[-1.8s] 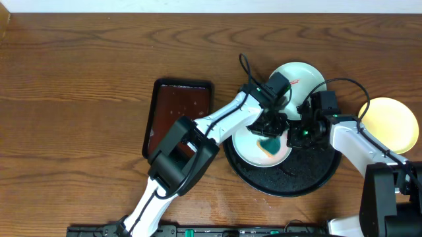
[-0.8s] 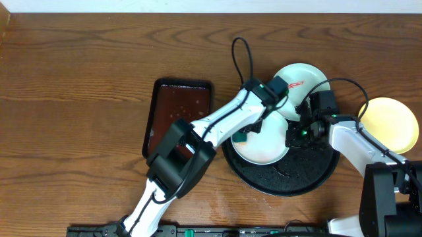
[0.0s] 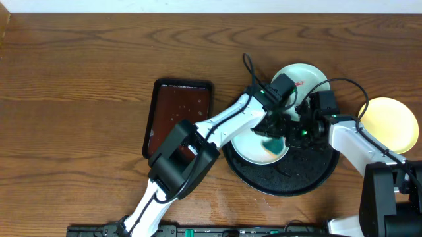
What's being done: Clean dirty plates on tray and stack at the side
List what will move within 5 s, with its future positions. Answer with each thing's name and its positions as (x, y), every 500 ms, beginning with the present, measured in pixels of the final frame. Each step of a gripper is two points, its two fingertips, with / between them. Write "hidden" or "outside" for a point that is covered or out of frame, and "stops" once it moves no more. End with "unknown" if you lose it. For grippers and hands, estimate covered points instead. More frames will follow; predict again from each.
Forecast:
green and yellow sponge: (274, 140) (257, 142) (246, 128) (229, 113) (184, 121) stops
pale green plate: (260, 136) (260, 136) (260, 136) (260, 136) (264, 141) (270, 135) (270, 127) (267, 121) (265, 117) stops
robot's left gripper: (280, 135)/(282, 136) (252, 134)/(253, 135) (237, 117)/(238, 118) (222, 96)/(224, 97) (174, 110)/(176, 110) (172, 113)/(181, 112) (159, 107)/(178, 105) (151, 105)/(180, 101) stops
robot's right gripper: (288, 141)/(288, 141) (288, 141)/(288, 141) (288, 141)/(288, 141) (288, 141)/(288, 141) (290, 142)/(290, 142) (303, 128)/(303, 128) (295, 125)/(295, 125) (294, 117)/(294, 117) (292, 113)/(292, 113) stops

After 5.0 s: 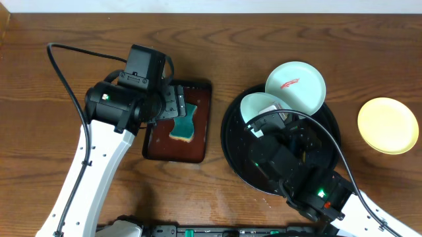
pale green plate: (267, 117) (267, 117) (274, 115) (315, 110) (389, 114) (390, 119) (391, 123) stops
pale green plate: (295, 90) (295, 90) (295, 90) (295, 90) (295, 90) (295, 90) (295, 90) (293, 93) (279, 120) (270, 133) (269, 132)
robot's right gripper: (294, 113)/(294, 113) (294, 113)/(294, 113) (297, 113)/(297, 113) (357, 109)/(357, 109) (412, 142)/(412, 142) (382, 92)/(389, 97) (314, 87)/(326, 88) (317, 92)/(317, 92) (311, 117)/(311, 117) (292, 118)/(297, 116) (295, 128)/(308, 127)

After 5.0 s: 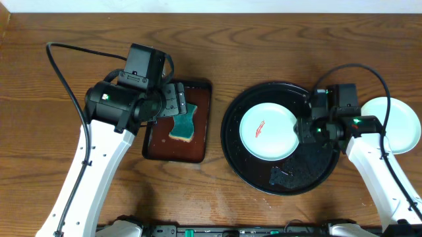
green and yellow sponge: (183, 122) (183, 122) (183, 123) (183, 124) (182, 127) (179, 128) (219, 112) (271, 133) (257, 134) (253, 132) (273, 140)
robot's left gripper: (151, 102)/(181, 98) (166, 126)/(185, 125) (181, 132)/(183, 132) (174, 120)/(188, 119) (181, 121)/(182, 121) (178, 121)/(179, 121) (219, 100)/(221, 100) (274, 123)/(275, 123) (257, 129)/(258, 129) (252, 121)/(253, 121) (284, 135)/(285, 135)
robot's right gripper: (295, 128)/(308, 127) (294, 137)/(306, 137) (294, 137)/(306, 138) (295, 137)/(305, 138) (297, 140)/(307, 142) (298, 134)/(308, 136) (295, 136)/(295, 136) stops

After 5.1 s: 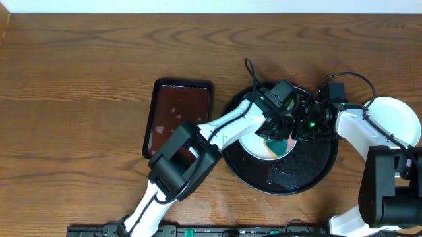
green and yellow sponge: (277, 142) (253, 134) (254, 128) (265, 133) (265, 140) (254, 135) (227, 119) (193, 115) (184, 124) stops
robot's left gripper: (283, 136)/(285, 136) (245, 125)/(246, 125) (258, 118)/(259, 118) (276, 126)/(277, 127) (269, 142)/(270, 143) (241, 121)/(242, 121) (219, 106)/(221, 106) (183, 108)/(185, 108) (173, 108)/(189, 106) (161, 102)/(190, 98) (161, 102)/(190, 98)
robot's right gripper: (294, 137)/(294, 137) (294, 137)/(294, 137) (293, 137)/(293, 137) (293, 137)/(293, 137) (293, 137)/(293, 137) (293, 137)/(293, 137) (292, 137)/(292, 137) (292, 135)/(292, 135) (300, 125)/(300, 125) (297, 126)/(303, 126) (292, 129)/(292, 129)

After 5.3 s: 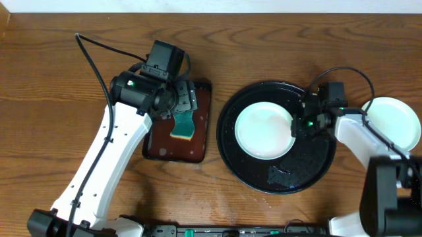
pale green plate: (265, 130) (267, 123) (263, 119) (265, 119) (267, 119) (267, 119) (267, 118) (267, 118) (276, 119) (324, 122) (371, 124)
robot's right gripper: (293, 127)/(293, 127) (303, 111)/(303, 111) (290, 112)/(290, 112) (285, 114)/(285, 114) (285, 113)/(285, 113) (285, 113)/(285, 113) (286, 113)/(286, 113) (286, 113)/(286, 113) (287, 112)/(287, 112) (339, 105)/(339, 105) (417, 139)/(417, 139)

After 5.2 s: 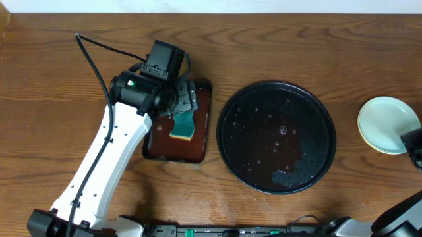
robot's left gripper: (161, 102)/(191, 98) (161, 102)/(191, 98) (161, 102)/(191, 98) (161, 102)/(191, 98) (161, 102)/(191, 98) (161, 102)/(191, 98) (157, 100)/(187, 96) (115, 100)/(144, 89) (105, 135)/(130, 126) (110, 139)/(135, 130) (111, 139)/(135, 131)
robot's right gripper: (411, 133)/(418, 147) (330, 81)/(353, 81) (282, 121)/(310, 105) (297, 136)/(335, 121) (294, 140)/(331, 128) (292, 142)/(328, 130) stops

